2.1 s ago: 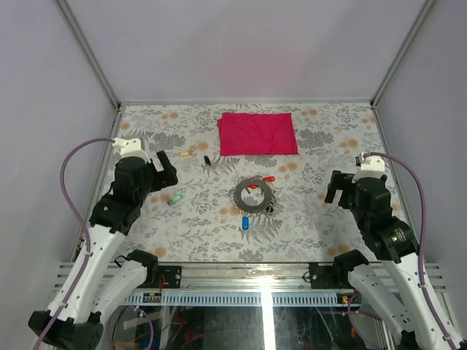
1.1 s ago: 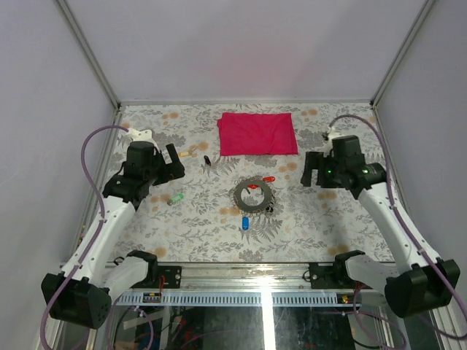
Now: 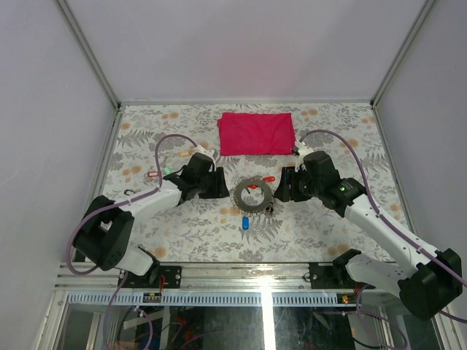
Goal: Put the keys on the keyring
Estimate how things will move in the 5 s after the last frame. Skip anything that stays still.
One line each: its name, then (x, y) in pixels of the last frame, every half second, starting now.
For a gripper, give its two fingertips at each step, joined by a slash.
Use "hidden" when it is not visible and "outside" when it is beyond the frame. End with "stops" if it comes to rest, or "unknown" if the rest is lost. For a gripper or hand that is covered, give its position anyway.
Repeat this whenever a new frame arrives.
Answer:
metal keyring disc with tagged keys: (253, 195) (253, 195) (258, 192) (267, 185) (268, 185) (268, 185) (268, 185) (266, 185) (270, 186) (274, 186) (274, 188)
robot's left gripper: (218, 194)/(228, 193) (222, 195)/(232, 195) (229, 194)/(238, 195) (236, 195)/(236, 195) (232, 187)/(236, 187) (209, 177)/(224, 178) (204, 179)/(219, 179) (203, 179)/(219, 179) (210, 187)/(230, 186) (228, 193)/(245, 193) (249, 192)/(263, 193)
robot's right gripper: (275, 195)/(287, 193) (273, 198)/(285, 197) (272, 200)/(283, 199) (272, 201)/(283, 199) (269, 198)/(284, 195) (245, 186)/(262, 180) (247, 191)/(262, 184) (249, 189)/(255, 187) (255, 192)/(261, 190) (256, 182)/(263, 182) (256, 180)/(262, 181)

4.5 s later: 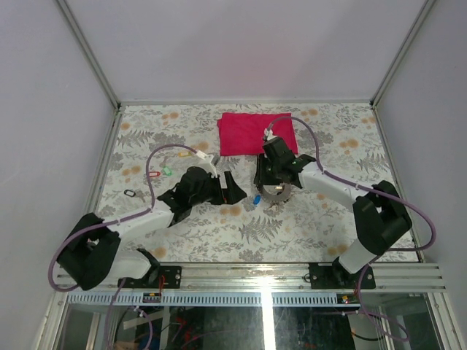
metal keyring disc with tagged keys: (274, 186) (274, 188) (273, 190) (270, 191) (265, 200) (265, 199) (263, 195) (262, 193) (264, 183) (272, 176) (267, 192)
robot's left gripper: (230, 194)/(247, 194) (250, 191)/(264, 193) (260, 190)/(266, 191) (264, 189)/(267, 189) (263, 191)/(266, 191) (262, 185)/(265, 186) (262, 181)/(265, 181) (262, 180)/(264, 181) (255, 163)/(263, 166) (219, 148)/(242, 155) (206, 168)/(224, 183)
robot's right gripper: (256, 182)/(263, 182) (255, 181)/(262, 181) (255, 180)/(261, 182) (257, 178)/(263, 179) (273, 170)/(289, 169) (281, 191)/(298, 185) (269, 191)/(285, 184) (268, 186)/(277, 183) (275, 180)/(282, 178) (288, 176)/(296, 175) (281, 190)/(287, 187)

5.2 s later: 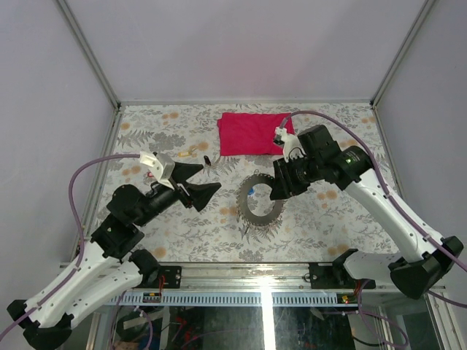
metal keyring disc with tagged keys: (261, 200) (256, 201) (265, 200) (267, 207) (265, 207) (264, 208) (263, 209) stops
robot's left gripper: (206, 167)/(222, 183) (192, 168)/(210, 176) (200, 184)/(216, 190) (213, 188)/(229, 204) (222, 199)/(228, 212) (230, 208)/(233, 215) (231, 209)/(233, 214) (231, 209)/(233, 214) (233, 209)/(235, 215) stops
robot's right gripper: (272, 197)/(277, 195) (266, 201)/(272, 199) (279, 199)/(286, 197) (280, 205)/(287, 204) (278, 207)/(284, 206) (277, 208)/(283, 206) (275, 210)/(281, 208) stops

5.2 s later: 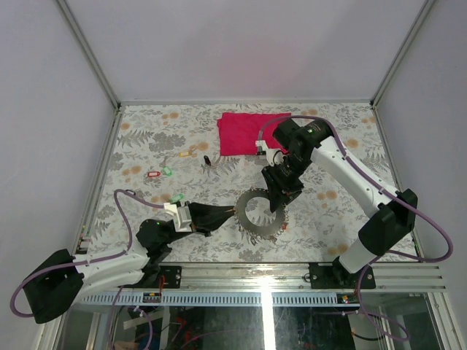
metal keyring disc with tagged keys: (260, 211) (257, 207) (252, 200) (253, 204) (245, 206) (244, 212) (246, 216) (245, 212) (245, 210) (243, 210) (240, 210)
robot's left gripper: (236, 208)/(237, 211) (234, 203)/(234, 204) (240, 191)/(240, 191) (249, 188)/(249, 188) (249, 196)/(249, 196) (249, 203)/(249, 203) stops
robot's right gripper: (273, 211)/(279, 209) (269, 207)/(274, 206) (267, 199)/(278, 194) (274, 195)/(285, 185) (271, 192)/(275, 182) (260, 203)/(260, 196) (251, 207)/(251, 200) (247, 208)/(247, 202) (245, 211)/(245, 201) (245, 208)/(245, 203) (245, 206)/(245, 206)

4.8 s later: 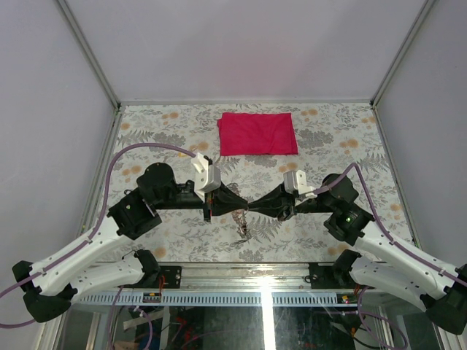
metal keyring disc with tagged keys: (239, 209) (243, 214) (244, 212) (244, 210) (245, 210) (245, 212) (245, 212) (246, 214) stops
robot's left gripper: (250, 205)/(250, 205) (245, 198)/(246, 208) (240, 211)/(240, 214) (244, 210)/(244, 217) (244, 203)/(245, 212) (243, 200)/(245, 211) (245, 203)/(245, 208) (248, 204)/(249, 209) (249, 202)/(250, 210) (250, 206)/(250, 206) (251, 206)/(251, 206)
robot's right gripper: (245, 207)/(245, 207) (247, 205)/(247, 205) (249, 197)/(249, 197) (249, 198)/(249, 198) (248, 201)/(248, 201) (248, 204)/(248, 204) (248, 205)/(248, 205) (248, 206)/(248, 206) (248, 206)/(248, 206) (249, 205)/(249, 205) (253, 208)/(253, 202)

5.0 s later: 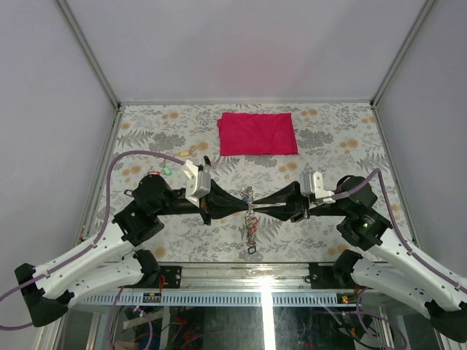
metal keyring disc with tagged keys: (250, 214) (248, 217) (245, 216) (247, 214) (248, 209) (241, 206) (242, 203) (256, 195) (262, 195) (267, 194) (265, 188)
robot's left gripper: (250, 207)/(250, 207) (249, 209)/(249, 209) (249, 209)/(249, 209) (248, 207)/(248, 211) (236, 205)/(236, 213) (232, 198)/(233, 206) (236, 195)/(236, 203) (232, 191)/(233, 201) (238, 188)/(240, 199) (245, 180)/(247, 189) (250, 176)/(252, 183)
robot's right gripper: (254, 208)/(253, 203) (254, 208)/(254, 203) (249, 208)/(249, 203) (248, 205)/(248, 205) (250, 200)/(250, 200) (246, 195)/(246, 195) (248, 187)/(248, 187) (259, 183)/(259, 183) (263, 181)/(263, 181) (269, 177)/(269, 177) (270, 180)/(270, 180)

